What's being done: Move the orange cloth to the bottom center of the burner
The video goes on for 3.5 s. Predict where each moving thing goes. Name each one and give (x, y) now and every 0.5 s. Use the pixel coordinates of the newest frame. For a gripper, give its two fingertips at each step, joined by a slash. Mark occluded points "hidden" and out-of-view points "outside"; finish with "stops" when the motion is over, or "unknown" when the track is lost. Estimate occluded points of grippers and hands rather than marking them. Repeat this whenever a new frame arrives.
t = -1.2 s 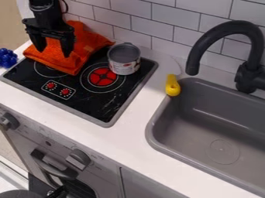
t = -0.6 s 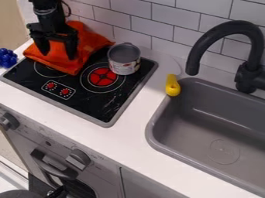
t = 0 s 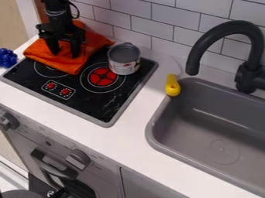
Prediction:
orange cloth: (67, 48) (67, 47) (63, 55) (54, 76) (50, 89) (52, 86) stops
black robot gripper: (55, 55)/(75, 57) (63, 53)/(73, 57) (60, 60)/(68, 64) (51, 82)/(59, 87) (44, 92)/(57, 96) (40, 76)/(63, 79) (22, 54)/(52, 59) (19, 37)/(49, 41)

